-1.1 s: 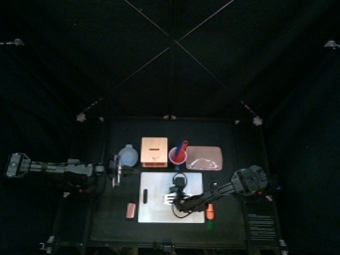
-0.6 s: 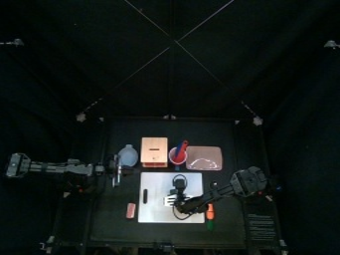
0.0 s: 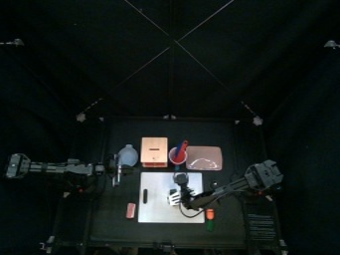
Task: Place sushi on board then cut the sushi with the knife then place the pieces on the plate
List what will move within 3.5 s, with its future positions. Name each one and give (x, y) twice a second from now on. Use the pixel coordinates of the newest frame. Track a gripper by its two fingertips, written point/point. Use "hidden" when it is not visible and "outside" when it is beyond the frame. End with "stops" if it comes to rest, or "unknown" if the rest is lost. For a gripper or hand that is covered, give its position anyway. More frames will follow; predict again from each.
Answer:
right gripper: (171, 204)/(168, 197) (182, 184)/(179, 178) (189, 162)/(185, 158) (188, 150)/(182, 147) (184, 150)/(178, 147) (182, 153)/(176, 150) stops

